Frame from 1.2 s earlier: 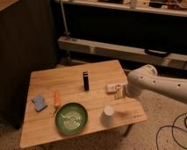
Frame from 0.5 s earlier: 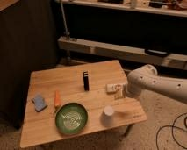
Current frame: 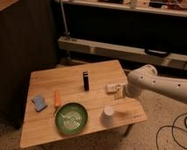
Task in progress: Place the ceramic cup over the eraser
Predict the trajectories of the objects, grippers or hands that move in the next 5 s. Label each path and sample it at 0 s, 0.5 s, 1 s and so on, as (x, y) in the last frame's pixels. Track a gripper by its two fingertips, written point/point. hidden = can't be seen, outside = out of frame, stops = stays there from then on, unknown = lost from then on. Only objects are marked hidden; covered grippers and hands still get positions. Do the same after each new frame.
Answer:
robot's right gripper: (116, 97)/(135, 97) (116, 97)/(135, 97) (113, 101)/(134, 100) (112, 99)/(133, 98) (104, 98)/(126, 95) (102, 110)/(123, 105) (101, 113)/(121, 107) (100, 110)/(119, 104) (98, 112)/(117, 106) (101, 113)/(111, 109) (106, 108)/(107, 108)

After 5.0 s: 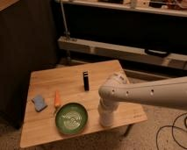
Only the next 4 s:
white ceramic cup: (107, 116) (102, 100) (91, 77) (87, 66) (88, 64) (88, 66) (88, 72) (88, 80) (88, 85)
robot's right gripper: (106, 108)/(107, 108) (103, 91)/(104, 90) (90, 67)/(91, 67) (88, 56)/(89, 56) (90, 57)/(91, 56) (88, 60)/(89, 60) (87, 66)/(90, 65) (82, 75)/(94, 70) (81, 83)/(96, 77)

